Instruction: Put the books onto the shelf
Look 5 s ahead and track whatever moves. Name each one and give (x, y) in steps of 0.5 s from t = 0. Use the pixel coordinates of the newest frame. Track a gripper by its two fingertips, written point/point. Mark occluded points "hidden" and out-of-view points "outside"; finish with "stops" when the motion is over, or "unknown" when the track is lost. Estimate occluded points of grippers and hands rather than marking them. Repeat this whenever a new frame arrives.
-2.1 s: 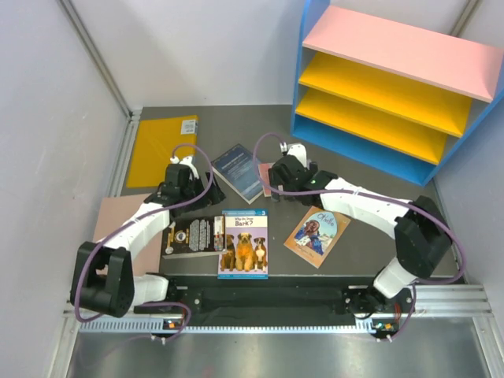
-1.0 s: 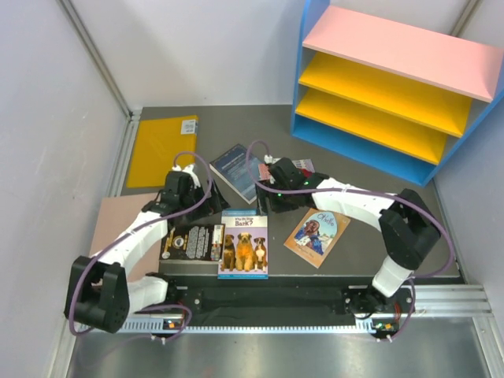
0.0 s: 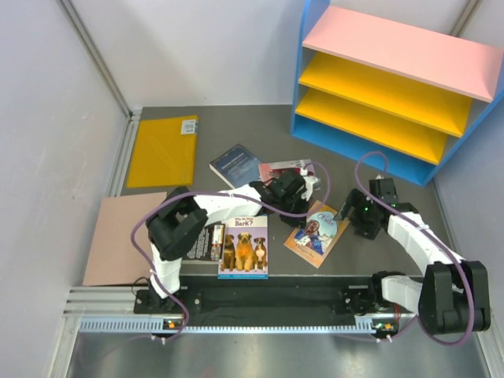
orange Othello book: (317, 235) (316, 235) (315, 234) (313, 232) (311, 229) (308, 226) (306, 225) (304, 212) (302, 187) (309, 184) (314, 175)
robot's left gripper: (305, 228)/(305, 228) (307, 237)/(307, 237) (309, 236)/(309, 236) (309, 236)/(309, 236) (278, 223)/(295, 232) (275, 213)/(291, 217) (298, 208)/(298, 208) (298, 190)/(298, 190) (295, 173)/(295, 173) (301, 169)/(301, 169) (303, 165)/(303, 165)
robot's right gripper: (336, 218)/(355, 232) (327, 217)/(343, 230) (326, 214)/(339, 223) (327, 226)/(333, 230) (325, 225)/(325, 225) (320, 221)/(320, 221) (317, 219)/(317, 219) (316, 218)/(323, 219) (315, 220)/(322, 217) (314, 215)/(320, 212) (314, 216)/(317, 212)

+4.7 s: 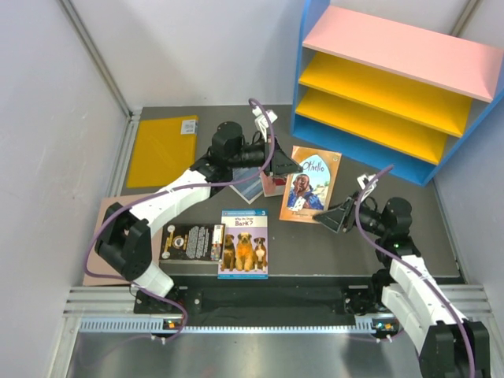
orange Othello book: (310, 184) (316, 170) (321, 156) (327, 99) (333, 42) (343, 14) (352, 7) (374, 21) (389, 30) (374, 33) (351, 32)
robot's left gripper: (302, 169)/(302, 169) (303, 164)/(303, 164) (290, 158)/(297, 160) (273, 174)/(284, 176) (272, 227)/(288, 230) (285, 236)/(303, 247) (287, 235)/(305, 246) stops
robot's right gripper: (314, 215)/(320, 211) (315, 215)/(315, 214) (320, 193)/(320, 193) (322, 167)/(322, 167) (329, 94)/(329, 94) (339, 52)/(339, 52) (342, 28)/(342, 28) (360, 53)/(360, 53) (374, 61)/(374, 61) (364, 55)/(364, 55) (343, 53)/(343, 53)

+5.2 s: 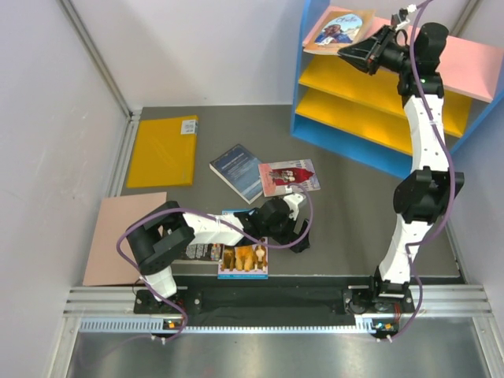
orange Othello book: (339, 31) (339, 37) (339, 44) (339, 44) (339, 44) (339, 44) (340, 42) (340, 40) (340, 37) (338, 33) (338, 32)
robot's right gripper: (338, 52)/(338, 54) (338, 53)/(338, 61) (337, 66)/(338, 73) (335, 86)/(337, 91) (315, 94)/(315, 94) (325, 82)/(325, 82) (337, 81)/(337, 81) (340, 79)/(340, 79) (338, 70)/(338, 70) (323, 69)/(323, 69) (315, 62)/(315, 62)

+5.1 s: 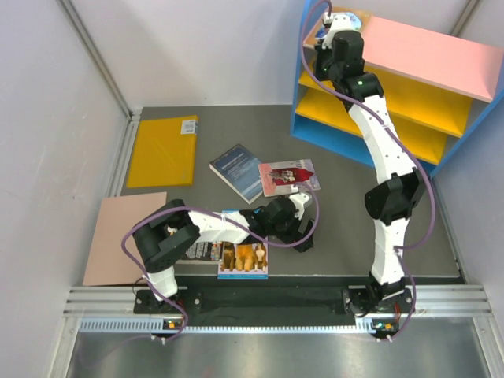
robot's left gripper: (293, 233)/(312, 245) (291, 233)/(310, 246) (271, 193)/(293, 202) (251, 187)/(272, 188) (273, 159)/(273, 159) (274, 171)/(274, 171) (275, 173)/(275, 173) (276, 177)/(276, 177) stops
robot's right gripper: (313, 65)/(313, 65) (303, 89)/(304, 89) (311, 155)/(313, 154) (300, 189)/(308, 190) (296, 204)/(302, 212) (292, 196)/(293, 208) (285, 183)/(284, 195) (277, 178)/(279, 190) (279, 183)/(284, 196) (275, 182)/(276, 194) (279, 187)/(279, 187)

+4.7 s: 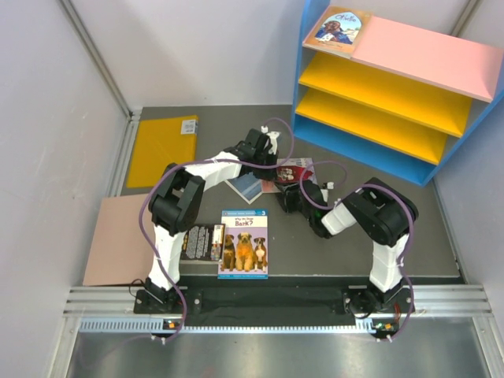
pink book with red curtain: (288, 176) (290, 177) (288, 176) (285, 191) (283, 198) (283, 193) (284, 186) (286, 180) (289, 176) (299, 143) (305, 91)
robot's left gripper: (277, 180)/(277, 180) (275, 181)/(275, 181) (257, 169)/(276, 175) (253, 174)/(268, 178) (266, 175)/(274, 178) (278, 180)/(278, 180) (282, 169)/(282, 169) (282, 167)/(282, 167) (283, 165)/(283, 165) (257, 155)/(269, 157) (257, 210)/(271, 211)
robot's right gripper: (276, 183)/(277, 192) (280, 188)/(280, 188) (291, 192)/(291, 192) (300, 211)/(300, 211) (300, 212)/(300, 212) (298, 208)/(298, 208) (296, 207)/(299, 206) (294, 210)/(297, 209) (295, 206)/(295, 206) (306, 176)/(306, 176) (308, 129)/(308, 129)

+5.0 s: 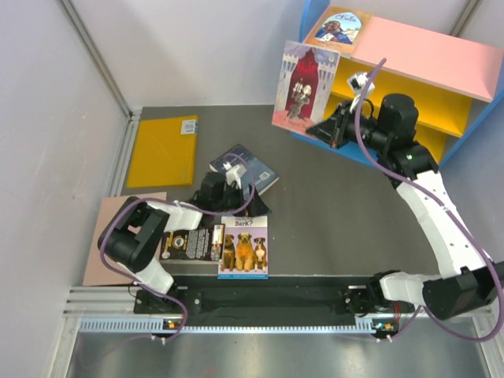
pink book with red curtain: (305, 90) (331, 30) (348, 19) (350, 16) (346, 21) (341, 26) (341, 27) (344, 26) (345, 25) stops
robot's left gripper: (257, 210)/(271, 211) (279, 224)/(294, 230) (283, 223)/(296, 228) stops
robot's right gripper: (308, 129)/(308, 129) (327, 64)/(327, 64) (338, 45)/(338, 45) (341, 42)/(341, 43) (341, 42)/(341, 44) (340, 43)/(340, 44) (339, 38)/(339, 46) (342, 40)/(341, 48) (347, 39)/(347, 39) (345, 39)/(345, 43) (347, 25)/(352, 46)

